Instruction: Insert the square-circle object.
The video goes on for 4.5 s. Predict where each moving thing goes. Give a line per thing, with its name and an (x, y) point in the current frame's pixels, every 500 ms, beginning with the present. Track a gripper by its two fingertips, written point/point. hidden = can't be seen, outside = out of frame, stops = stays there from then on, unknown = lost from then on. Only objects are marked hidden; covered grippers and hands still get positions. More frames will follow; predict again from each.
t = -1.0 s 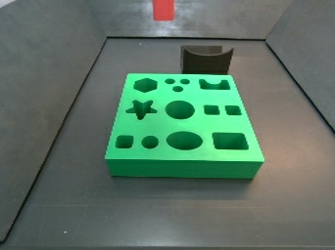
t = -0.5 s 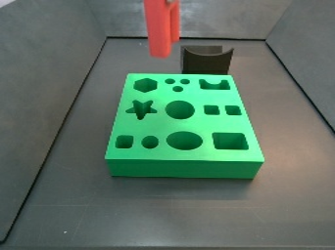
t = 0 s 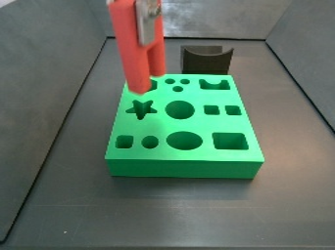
red square-circle peg: (139, 38) (140, 70) (136, 83) (131, 97) (129, 113) (131, 113) (135, 112) (133, 115) (132, 121) (132, 130)
gripper: (148, 43)/(123, 37) (140, 77)/(125, 66) (128, 87)/(123, 72) (116, 102)/(121, 85) (114, 120)/(121, 102) (118, 119)/(124, 102) (122, 119)/(129, 102) (120, 121)/(127, 103) (120, 126)/(126, 109) (124, 137)/(128, 120)

